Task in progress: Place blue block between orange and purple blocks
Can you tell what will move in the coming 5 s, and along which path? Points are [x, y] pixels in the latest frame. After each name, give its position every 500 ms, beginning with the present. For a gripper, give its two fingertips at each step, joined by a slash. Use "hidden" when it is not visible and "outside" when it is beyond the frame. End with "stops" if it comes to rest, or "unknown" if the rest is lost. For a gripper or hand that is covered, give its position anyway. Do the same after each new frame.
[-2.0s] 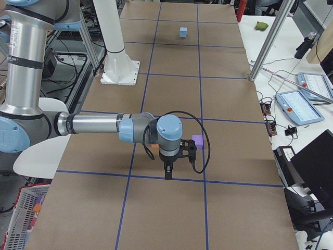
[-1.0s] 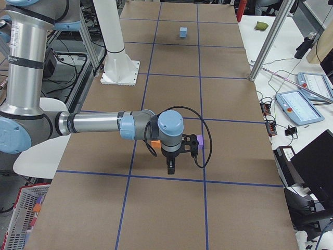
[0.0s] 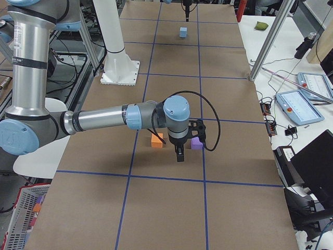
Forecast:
light blue block: [183, 32] [183, 32] [183, 32] [183, 32] [184, 34] [185, 36] [185, 42] [183, 64] [184, 72] hidden hidden
robot's left gripper: [187, 17]/[187, 22] [185, 24]/[184, 30] [184, 26]/[183, 32] [184, 29]/[184, 34] [183, 32]/[183, 35] [184, 31]/[184, 34] [186, 41]/[186, 45] [184, 62]/[184, 67] [185, 72]/[185, 77] [187, 67]/[188, 74] [191, 48]/[192, 55]
robot's right gripper: [178, 141]/[180, 159] [178, 140]/[181, 158] [178, 137]/[180, 155] [178, 136]/[181, 154] [178, 136]/[181, 154] [177, 136]/[179, 154] [176, 135]/[178, 153] [177, 134]/[179, 152] [183, 123]/[184, 140] [189, 102]/[189, 118] [189, 70]/[188, 84]

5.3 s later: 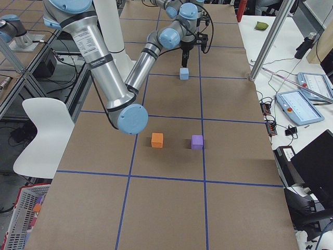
light blue block: [184, 74] [184, 74] [184, 74] [184, 74] [184, 74] [184, 74] [185, 72] [186, 70] [190, 84] [188, 109] [186, 123]
robot's left gripper: [192, 37]/[191, 43] [194, 19]/[192, 26] [196, 10]/[193, 16] stops
robot's right gripper: [186, 54]/[184, 66] [181, 52]/[181, 61] [182, 59]/[183, 67] [184, 65]/[185, 72] [184, 68]/[185, 76] [183, 71]/[184, 79] [183, 72]/[184, 77] [185, 68]/[185, 74] [190, 81]/[190, 88] [188, 108]/[188, 116] [185, 125]/[184, 133]

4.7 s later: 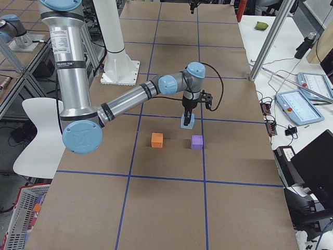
light blue block: [187, 121] [185, 126] [182, 131] [180, 136] [179, 138] [179, 139] [179, 139] [179, 139] hidden hidden hidden
robot's left gripper: [195, 8]/[192, 14] [195, 8]/[192, 14] [195, 9]/[192, 15] [195, 9]/[191, 15] [195, 9]/[192, 15] [195, 9]/[192, 15] [195, 8]/[192, 14] outside/[193, 4] outside outside outside
robot's right gripper: [186, 117]/[186, 125] [183, 127]/[183, 135] [180, 128]/[180, 136] [178, 133]/[178, 141] [178, 135]/[178, 142] [179, 131]/[179, 141] [183, 123]/[183, 136] [184, 133]/[187, 148] [176, 147]/[178, 165] [172, 154]/[173, 173] [172, 156]/[172, 174]

